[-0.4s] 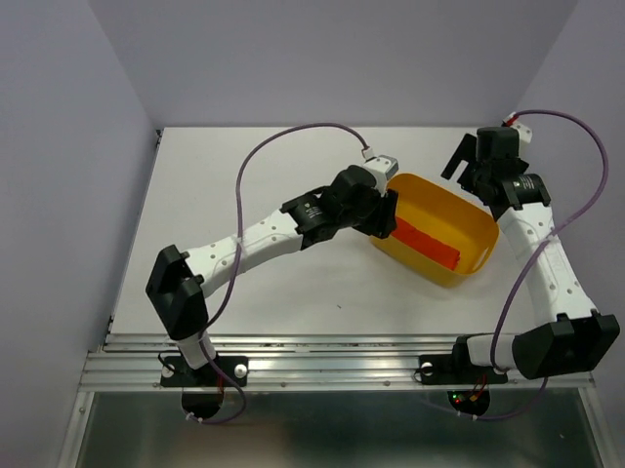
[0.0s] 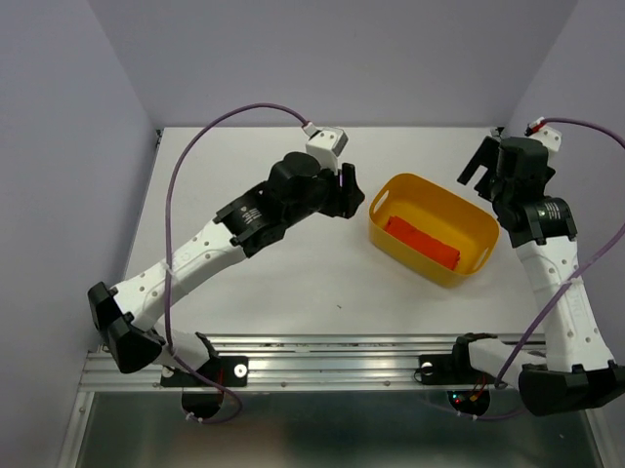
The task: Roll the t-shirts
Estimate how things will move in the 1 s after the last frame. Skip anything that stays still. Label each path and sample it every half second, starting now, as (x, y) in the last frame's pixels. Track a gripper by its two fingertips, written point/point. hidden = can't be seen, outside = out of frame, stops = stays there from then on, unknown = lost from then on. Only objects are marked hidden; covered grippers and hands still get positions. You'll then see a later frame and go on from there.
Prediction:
robot's left gripper: (344, 189)/(364, 196) (291, 192)/(313, 194) (263, 193)/(287, 192)
robot's right gripper: (472, 169)/(508, 188) (480, 195)/(517, 214) (477, 206)/(513, 225)

